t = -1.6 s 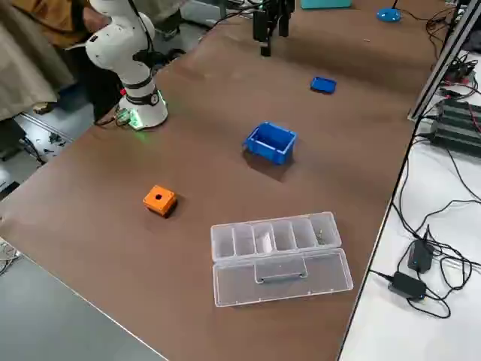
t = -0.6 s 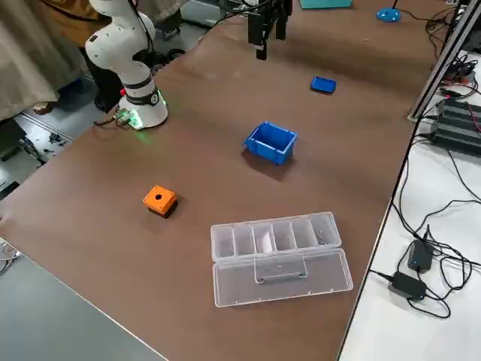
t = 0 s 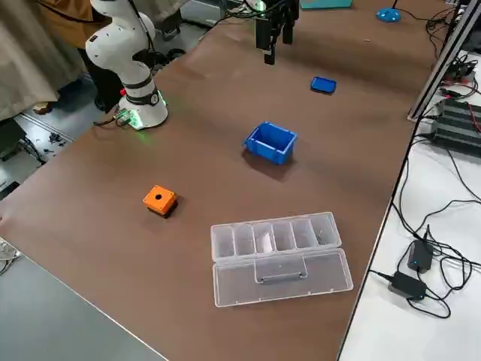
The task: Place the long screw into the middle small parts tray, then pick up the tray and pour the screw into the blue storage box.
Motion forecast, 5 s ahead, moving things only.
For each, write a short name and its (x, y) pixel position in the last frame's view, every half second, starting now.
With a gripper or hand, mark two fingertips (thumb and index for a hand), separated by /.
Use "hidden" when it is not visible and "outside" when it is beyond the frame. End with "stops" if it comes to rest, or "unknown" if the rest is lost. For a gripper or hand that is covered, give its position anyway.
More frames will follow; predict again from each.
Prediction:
right gripper: outside outside outside (374, 16)/(377, 10) (371, 26)/(374, 20) (368, 33)/(371, 28) (367, 37)/(370, 32) (365, 41)/(368, 36) stops
hand on the left: outside outside outside outside outside (89, 19)/(94, 23) (86, 22)/(91, 26) (84, 25)/(89, 29) (83, 29)/(87, 33) (84, 33)/(88, 37) (84, 37)/(87, 41)
hand on the right: outside outside outside outside outside (92, 18)/(96, 25) (90, 20)/(93, 28) (88, 23)/(90, 31) (86, 25)/(88, 33) (85, 26)/(89, 34) (84, 28)/(89, 35)

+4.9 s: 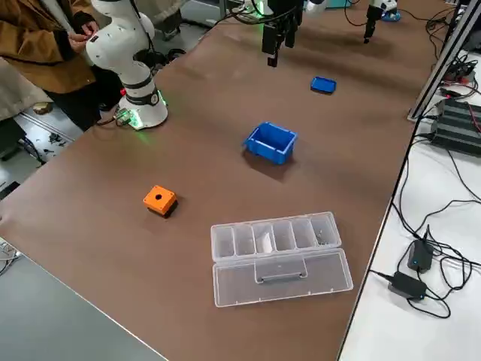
long screw: (367, 41) (367, 36) (367, 31) (364, 27) (351, 27) (340, 48) (330, 69) (328, 77) (328, 81) stops
left gripper: (272, 65)/(289, 47) (272, 65)/(289, 47) (272, 65)/(289, 47) (272, 65)/(289, 47) (273, 65)/(290, 47) (275, 64)/(292, 45) (277, 63)/(294, 44) (278, 62)/(294, 43) (278, 61)/(294, 42) (293, 54)/(303, 40) (308, 47)/(312, 38)
right gripper: (365, 43)/(367, 40) (366, 37)/(367, 35) (366, 32)/(367, 30) (363, 28)/(365, 26) (350, 28)/(352, 26) (340, 49)/(341, 47) (329, 70)/(331, 68) (327, 78)/(329, 75) (328, 82)/(330, 79) (347, 45)/(351, 41) (366, 8)/(371, 4)
hand on the left: (85, 37)/(88, 41) (81, 39)/(84, 43) (76, 41)/(79, 45) (73, 42)/(76, 47) (72, 43)/(76, 47) (74, 40)/(77, 45) (75, 37)/(79, 42) (78, 40)/(82, 45) (83, 44)/(86, 49) stops
hand on the right: (85, 28)/(90, 35) (81, 31)/(86, 38) (77, 34)/(82, 41) (74, 36)/(78, 44) (74, 36)/(77, 44) (74, 33)/(78, 41) (74, 31)/(79, 39) (77, 33)/(82, 40) (81, 36)/(86, 42) stops

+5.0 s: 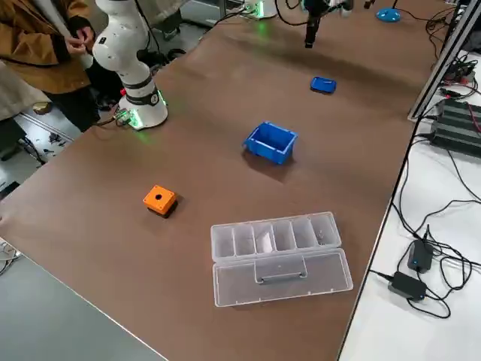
left gripper: (308, 47)/(312, 38) (310, 62)/(314, 53) (312, 77)/(317, 67) (314, 90)/(319, 79) (316, 91)/(320, 81) (317, 92)/(321, 83) (318, 93)/(322, 84) stops
hand on the left: (82, 42)/(86, 47) (82, 42)/(86, 47) (82, 42)/(86, 47) (83, 41)/(87, 47) (90, 37)/(93, 43) (96, 33)/(100, 38) (98, 32)/(102, 37) (98, 32)/(102, 37) (98, 32)/(102, 37) outside outside
hand on the right: (81, 35)/(85, 42) (81, 35)/(85, 42) (81, 35)/(85, 42) (83, 35)/(86, 41) (90, 31)/(94, 37) (97, 27)/(101, 33) (100, 26)/(104, 32) (99, 26)/(104, 32) (99, 26)/(104, 32) outside outside

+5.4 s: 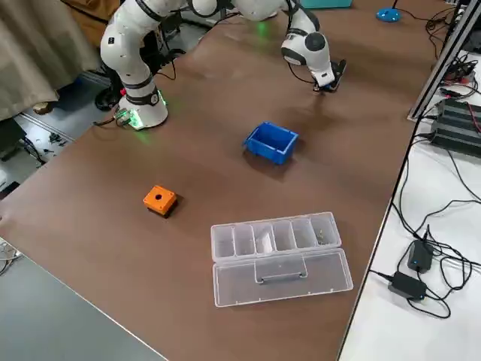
small blue parts tray: (324, 83) hidden hidden hidden (308, 108) (292, 118) (276, 128) (271, 132) (274, 132) stops
left gripper: (321, 89)/(322, 86) (325, 85)/(326, 82) (326, 84)/(328, 81) (318, 100)/(320, 97) (307, 114)/(309, 111) (292, 126)/(293, 123) (277, 138)/(278, 134) (274, 141)/(275, 137) (279, 138)/(281, 135) (280, 135)/(283, 132) (280, 134)/(283, 131)

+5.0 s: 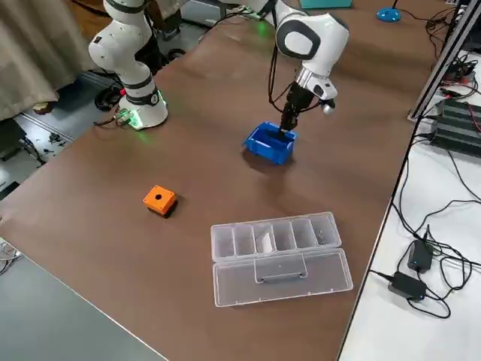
small blue parts tray: (275, 134) (275, 132) (274, 131) (274, 130) (274, 129) (281, 118) (299, 92) (310, 80) (319, 71) (326, 65) (325, 70)
left gripper: (280, 134)/(283, 131) (278, 130)/(281, 127) (277, 127)/(279, 124) (276, 125)/(279, 123) (276, 124)/(278, 121) (281, 114)/(283, 111) (295, 90)/(297, 87) (305, 81)/(307, 78) (314, 74)/(317, 71) (322, 70)/(324, 67) (321, 76)/(323, 73)

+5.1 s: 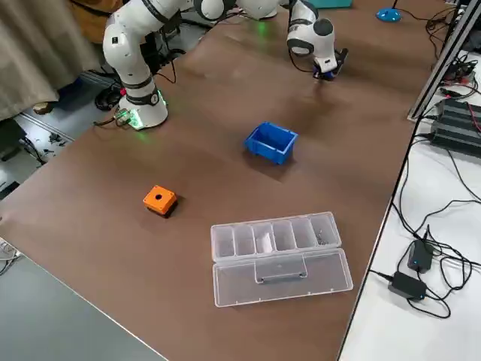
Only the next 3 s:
left gripper: (321, 77)/(323, 74) (321, 80)/(325, 72) (318, 80)/(324, 68) (313, 78)/(319, 64) (303, 76)/(311, 59) (276, 70)/(288, 51) (260, 67)/(274, 46)
hand on the left: outside outside outside outside (84, 5)/(91, 13) (76, 3)/(82, 11) (71, 2)/(77, 9)

